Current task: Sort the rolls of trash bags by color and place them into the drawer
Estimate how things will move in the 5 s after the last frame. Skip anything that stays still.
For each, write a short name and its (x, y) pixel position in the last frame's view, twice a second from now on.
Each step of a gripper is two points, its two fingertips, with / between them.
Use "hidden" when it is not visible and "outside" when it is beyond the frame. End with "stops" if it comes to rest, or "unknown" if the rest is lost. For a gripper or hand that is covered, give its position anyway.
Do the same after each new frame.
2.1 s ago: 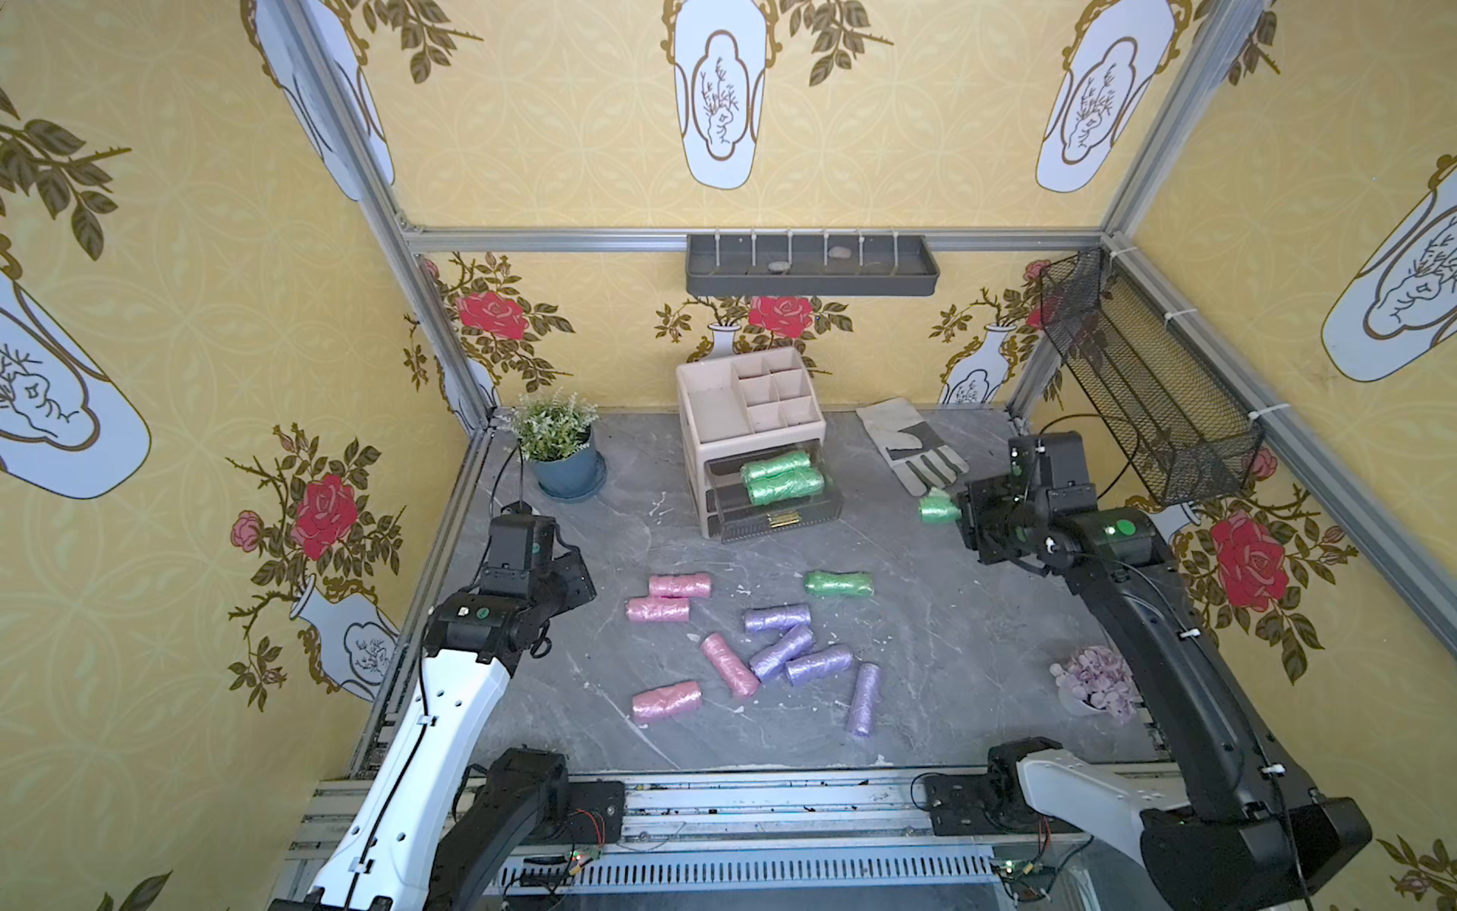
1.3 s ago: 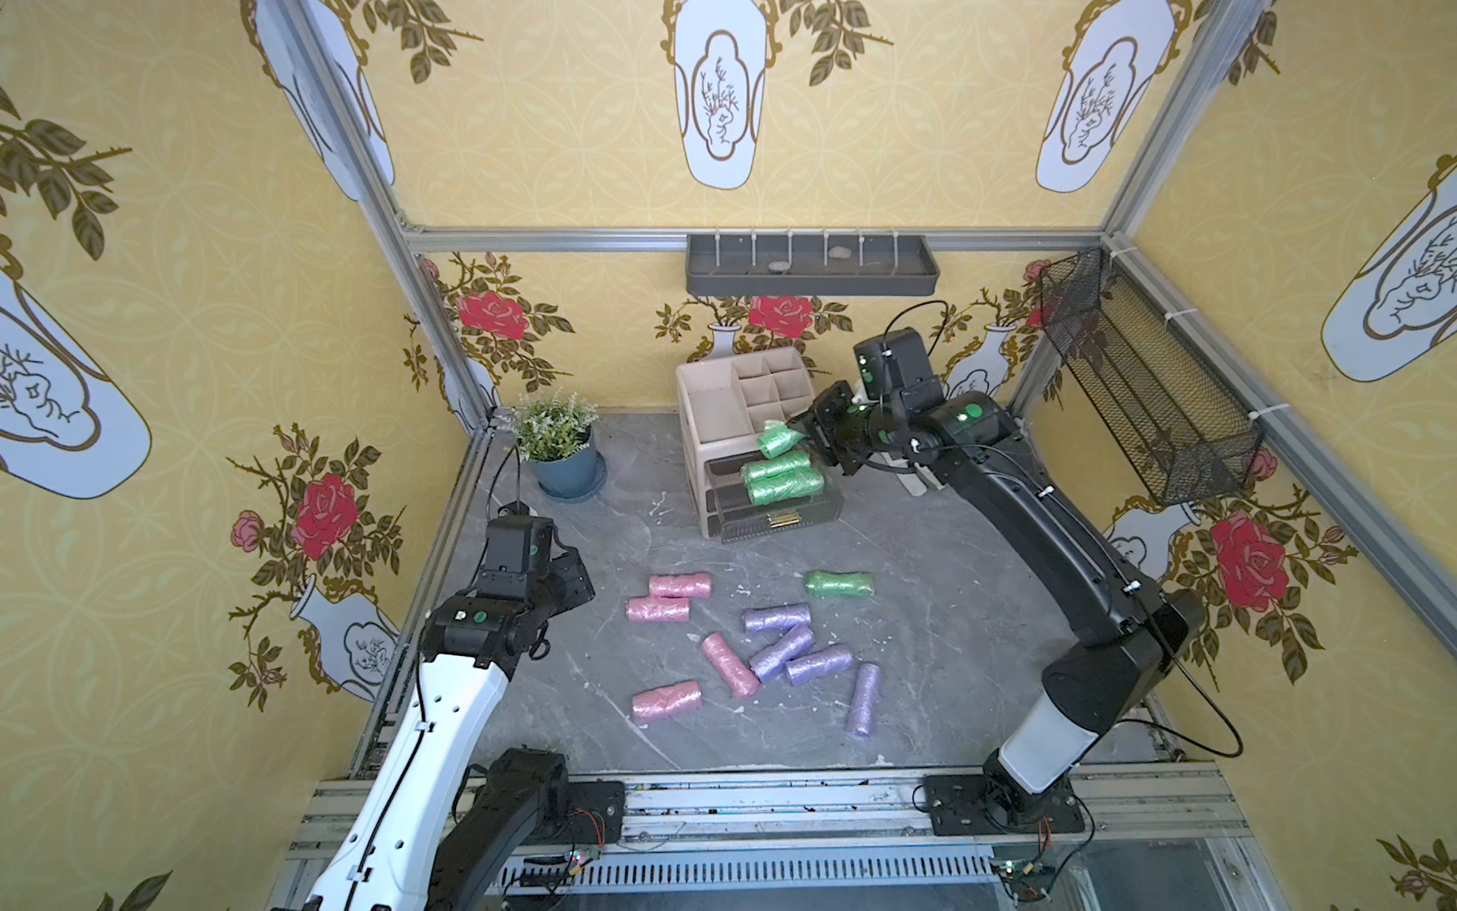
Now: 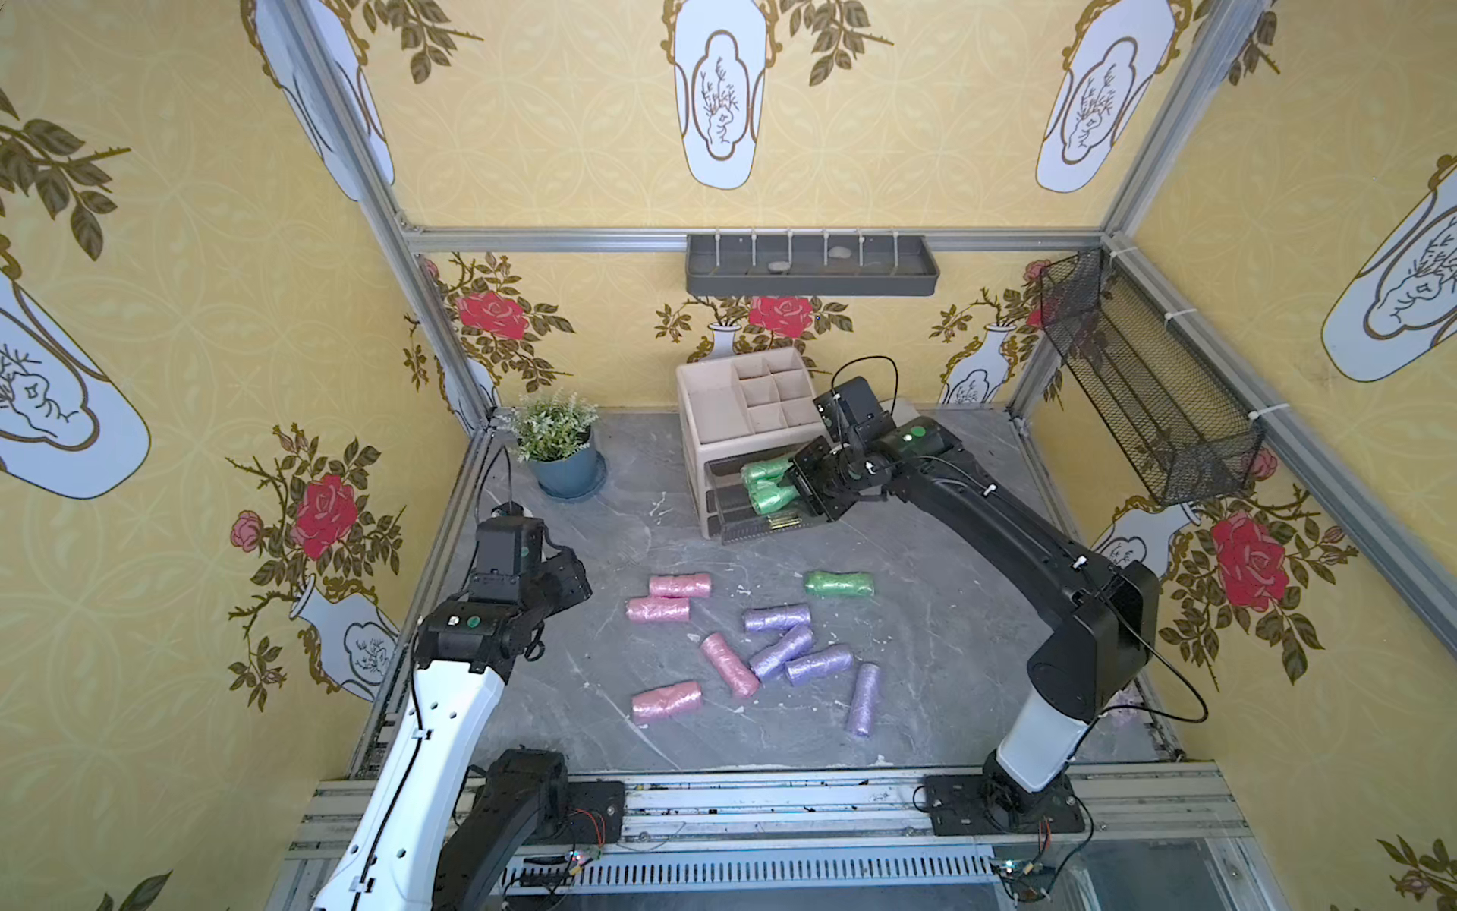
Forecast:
robot's left gripper: (547, 582)/(581, 567) (547, 582)/(581, 567) (546, 582)/(580, 567) (545, 582)/(578, 567) (543, 581)/(573, 567) (556, 575)/(588, 566) (649, 551)/(680, 561) (814, 552)/(837, 585) (860, 569)/(874, 605) (859, 580)/(870, 614) (847, 577)/(855, 610)
robot's right gripper: (779, 485)/(790, 500) (787, 485)/(800, 505) (787, 466)/(802, 491) (803, 442)/(819, 469) (930, 477)/(944, 506) (937, 538)/(949, 567) (948, 540)/(957, 570) (986, 535)/(992, 565) (1026, 541)/(1024, 573) stops

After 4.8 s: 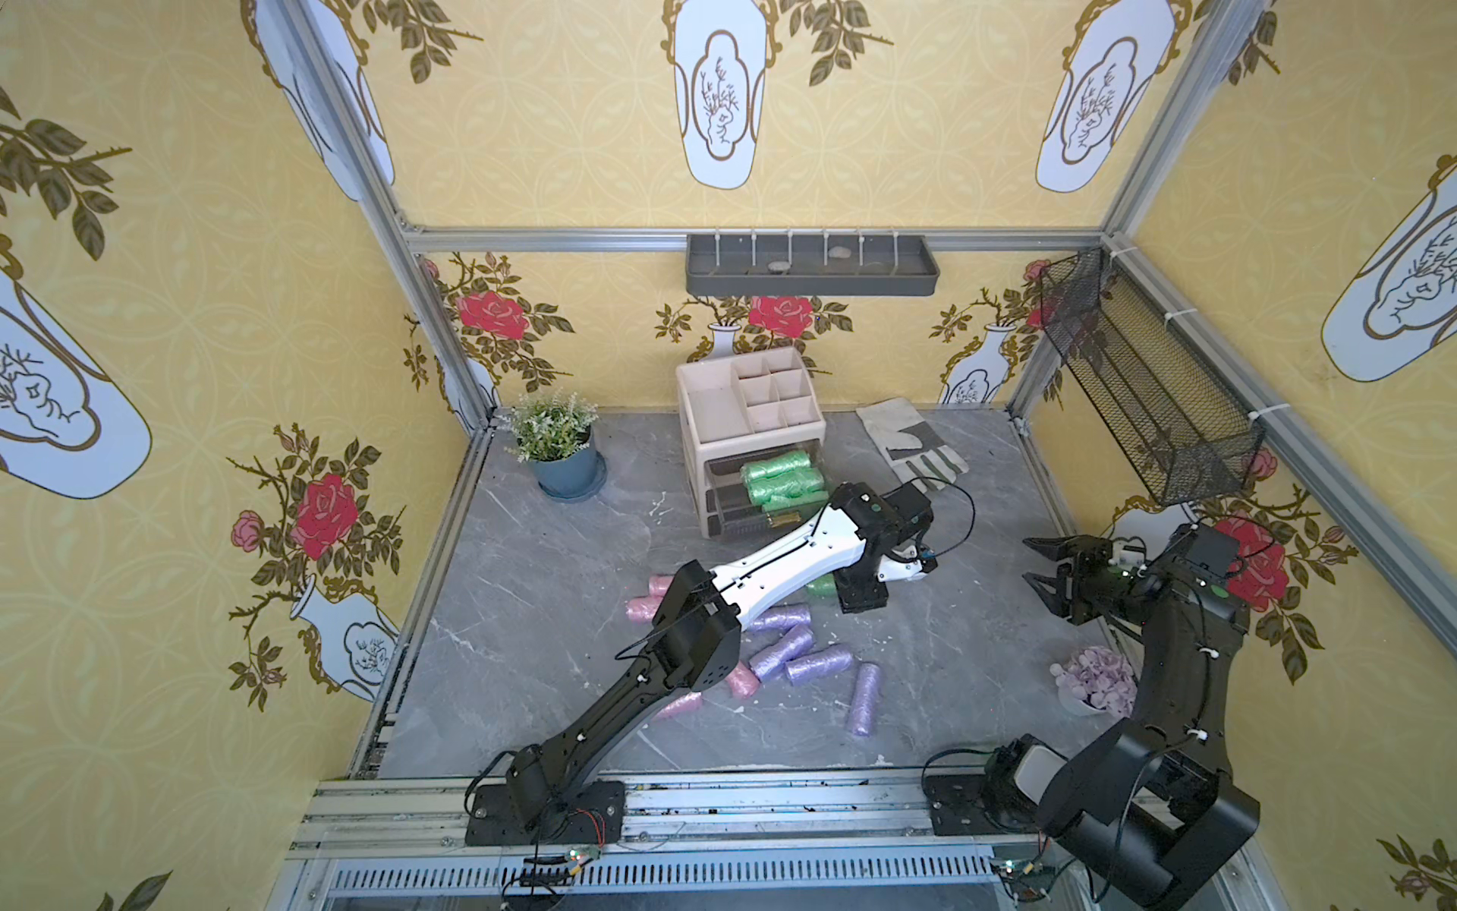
green trash bag roll: (838, 583) (838, 583) (838, 583) (838, 583) (842, 580) (859, 564) (861, 547) (772, 494) (738, 481) stops
robot's left gripper: (850, 577)/(859, 610) (845, 568)/(853, 600) (843, 572)/(849, 601) (843, 580)/(847, 596) (848, 577)/(850, 585) (874, 566)/(876, 574) (866, 536)/(871, 544) (776, 473)/(783, 475) (734, 463)/(741, 460) stops

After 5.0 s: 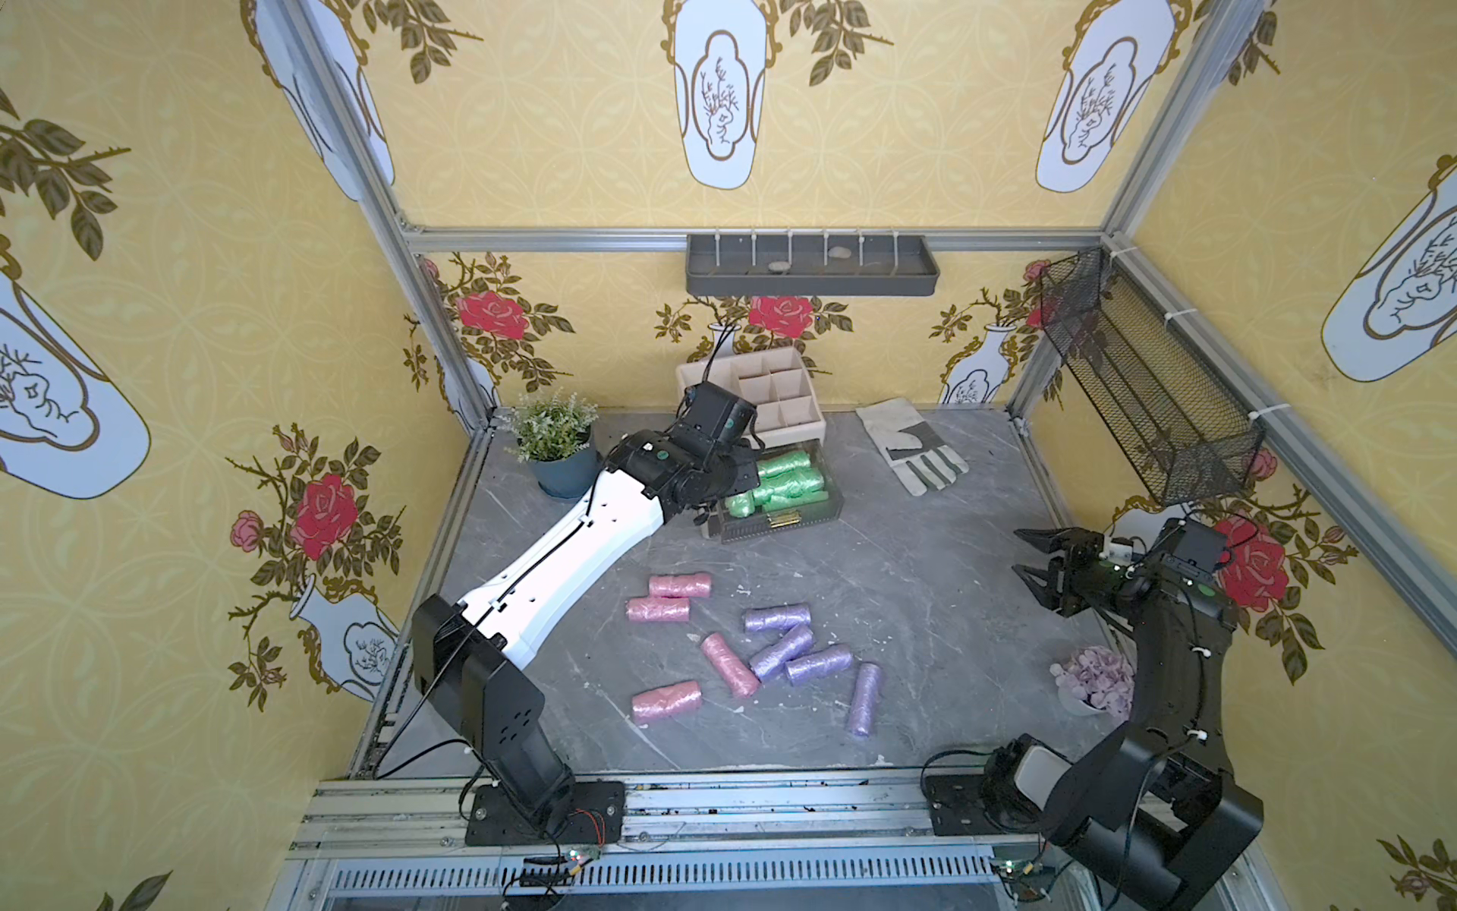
robot's left gripper: (732, 472)/(739, 470) (731, 475)/(738, 473) (729, 475)/(740, 472) (727, 479)/(746, 475) (725, 473)/(747, 469) (669, 405)/(701, 399) (671, 412)/(696, 409) (683, 415)/(696, 414) stops
robot's right gripper: (1017, 531)/(1014, 563) (1017, 531)/(1014, 563) (1017, 530)/(1015, 563) (1019, 528)/(1016, 560) (1019, 528)/(1017, 560) (995, 499)/(997, 532) (914, 493)/(927, 521) (830, 531)/(845, 546) (796, 524)/(811, 536) stops

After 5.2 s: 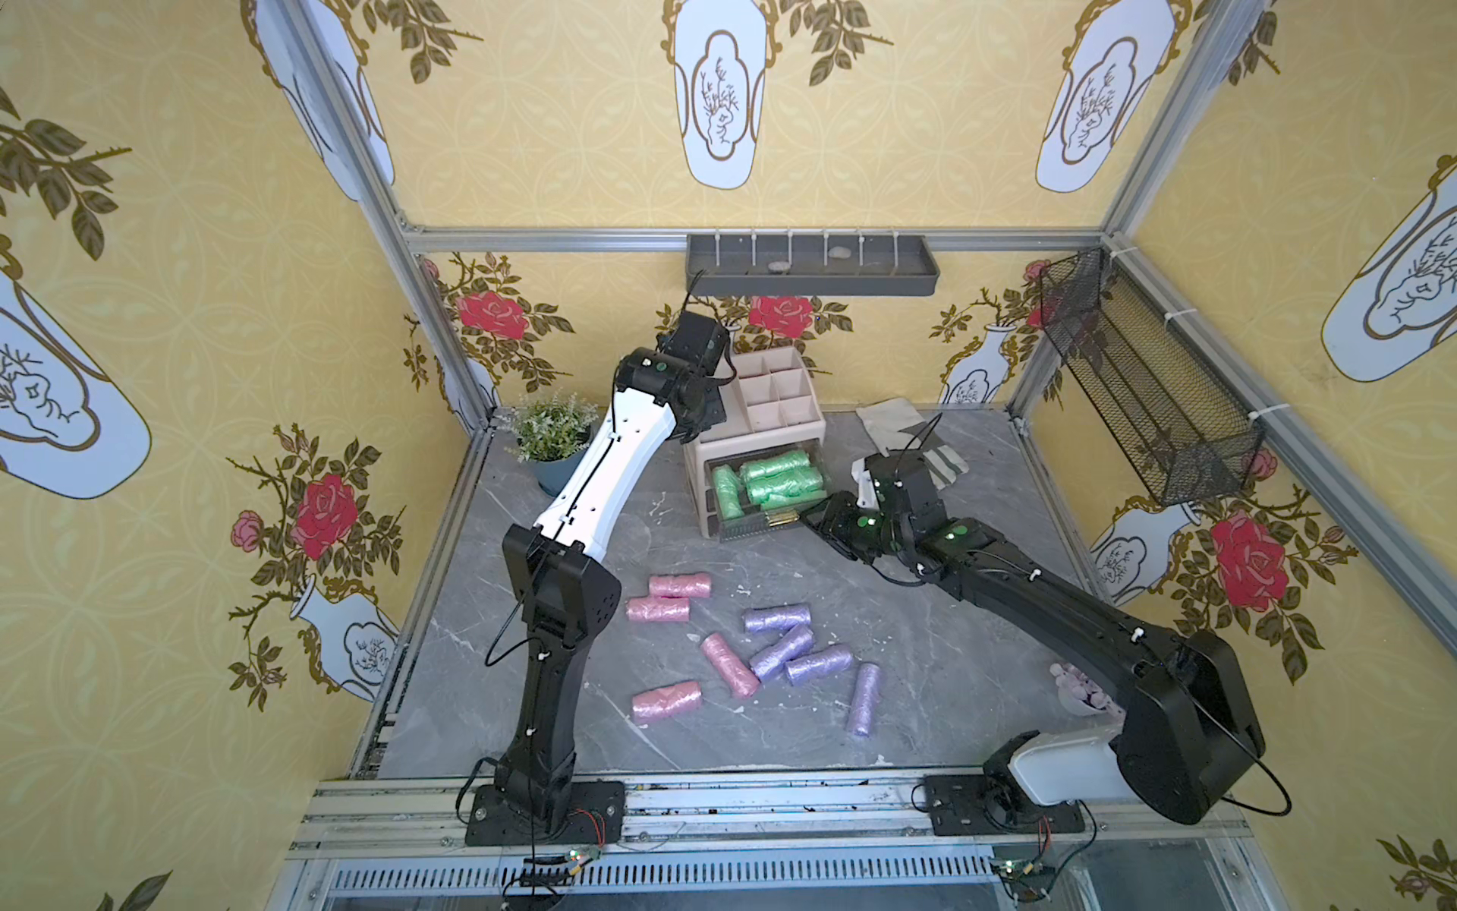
green trash bag roll: (792, 494) (793, 473) (785, 455) hidden hidden hidden hidden hidden hidden hidden hidden
green trash bag roll: (728, 492) (730, 478) (724, 462) hidden hidden hidden hidden hidden hidden hidden hidden
translucent drawer with gold handle: (769, 494) (771, 478) (767, 465) (765, 458) stops
robot's right gripper: (799, 516)/(812, 527) (810, 486)/(822, 498) (789, 474)/(801, 485) (781, 466)/(793, 478) (780, 447)/(792, 460) (787, 453)/(801, 471) (807, 521)/(826, 542) (794, 502)/(798, 518) (784, 474)/(782, 487) (775, 464)/(773, 478) (772, 465)/(771, 475)

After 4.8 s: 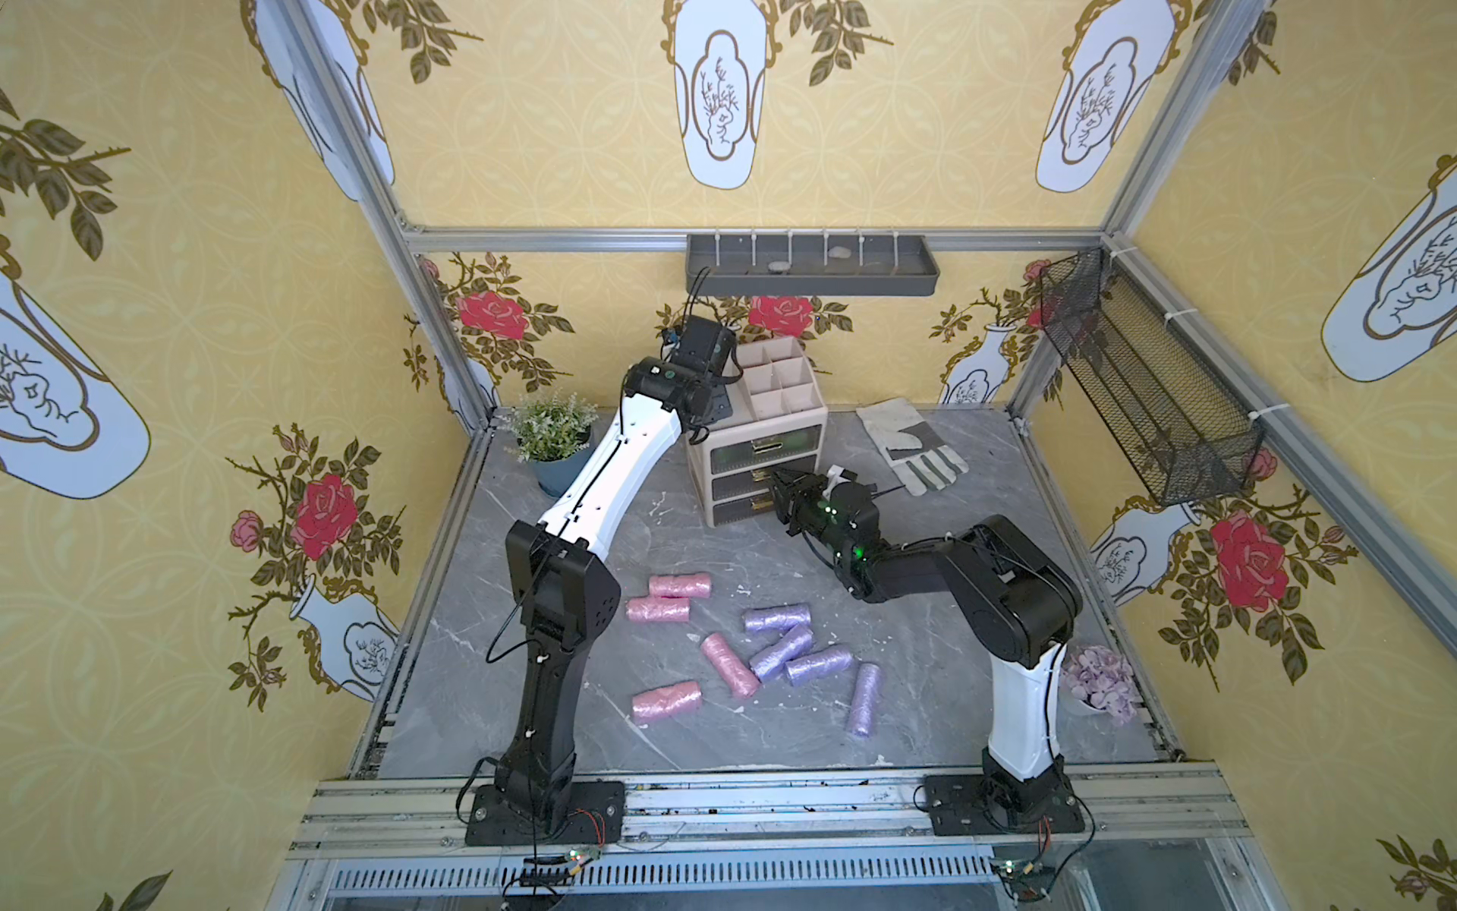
translucent drawer with gold handle: (763, 474) (763, 474) (763, 475) (765, 481) (768, 486) (771, 492) (776, 503) (779, 510) stops
robot's right gripper: (772, 466)/(770, 478) (771, 468)/(770, 473) (772, 474)/(772, 478) (773, 486)/(773, 491) (785, 496)/(784, 500) (788, 505)/(788, 509) (791, 517)/(791, 521) (796, 527)/(796, 532) (793, 533)/(794, 537) (795, 536)/(796, 540) (793, 536)/(794, 552)

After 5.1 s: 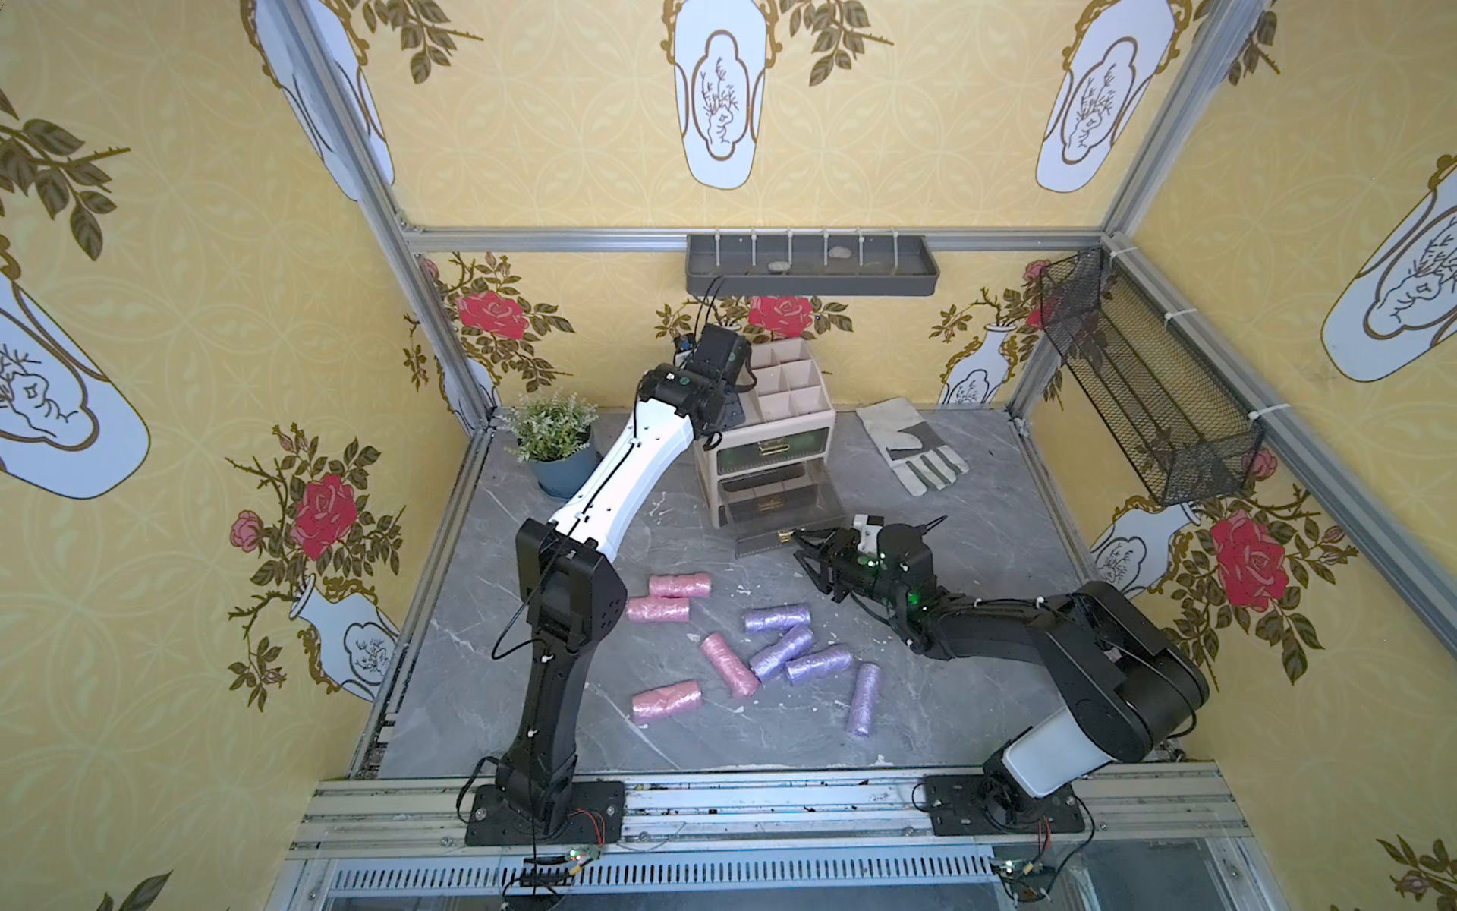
purple trash bag roll: (863, 697) (863, 697) (863, 697) (863, 697) (863, 697) (863, 697) (866, 689) (861, 642) (831, 564) (801, 485) (790, 478)
robot's left gripper: (704, 421)/(717, 417) (686, 426)/(720, 417) (628, 425)/(666, 418) (553, 545)/(593, 535) (570, 604)/(609, 593) (576, 609)/(614, 598) (580, 609)/(617, 599) (583, 606)/(620, 595) stops
robot's right gripper: (793, 534)/(794, 552) (811, 529)/(814, 550) (864, 510)/(877, 538) (846, 588)/(874, 613) (853, 665)/(885, 689) (849, 694)/(880, 715) (852, 699)/(870, 712) (853, 623)/(866, 635) (814, 488)/(823, 501) (791, 477)/(798, 492) (781, 471)/(787, 488)

